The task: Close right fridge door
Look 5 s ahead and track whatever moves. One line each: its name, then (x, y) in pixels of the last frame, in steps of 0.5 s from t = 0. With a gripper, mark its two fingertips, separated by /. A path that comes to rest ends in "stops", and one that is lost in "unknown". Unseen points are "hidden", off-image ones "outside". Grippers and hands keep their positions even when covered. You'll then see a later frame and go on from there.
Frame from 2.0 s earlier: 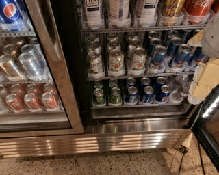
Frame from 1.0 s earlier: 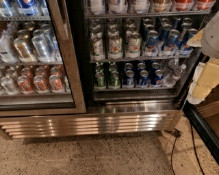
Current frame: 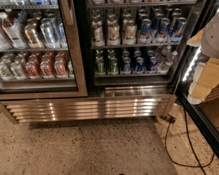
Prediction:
glass fridge door with steel frame: (203, 84) (204, 81) (213, 99) (189, 65) (164, 55) (121, 50) (67, 48) (74, 52) (82, 55) (82, 60) (83, 62)

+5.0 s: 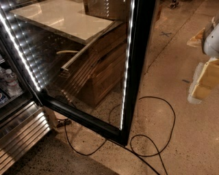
glass fridge door with steel frame: (83, 62) (83, 62) (83, 62) (83, 62) (83, 62) (83, 62) (83, 62) (83, 62) (111, 67) (145, 68) (150, 66)
robot gripper: (187, 43)/(194, 102) (179, 41)/(185, 95) (172, 40)/(177, 87) (166, 37)/(170, 80) (164, 31)/(165, 71) (163, 25)/(161, 62) (162, 28)/(159, 64) (160, 37)/(159, 72) (160, 40)/(157, 76) stops

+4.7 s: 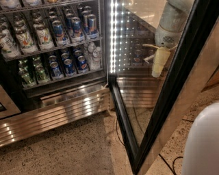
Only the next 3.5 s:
glass fridge door with steel frame: (156, 68) (147, 64) (139, 60) (134, 58) (135, 59) (138, 60) (148, 59) (157, 57)
robot gripper: (159, 40)/(156, 76) (160, 40)/(157, 76) (161, 40)/(158, 76) (161, 39)/(158, 75) (160, 39)/(157, 72) (161, 38)/(158, 69) stops

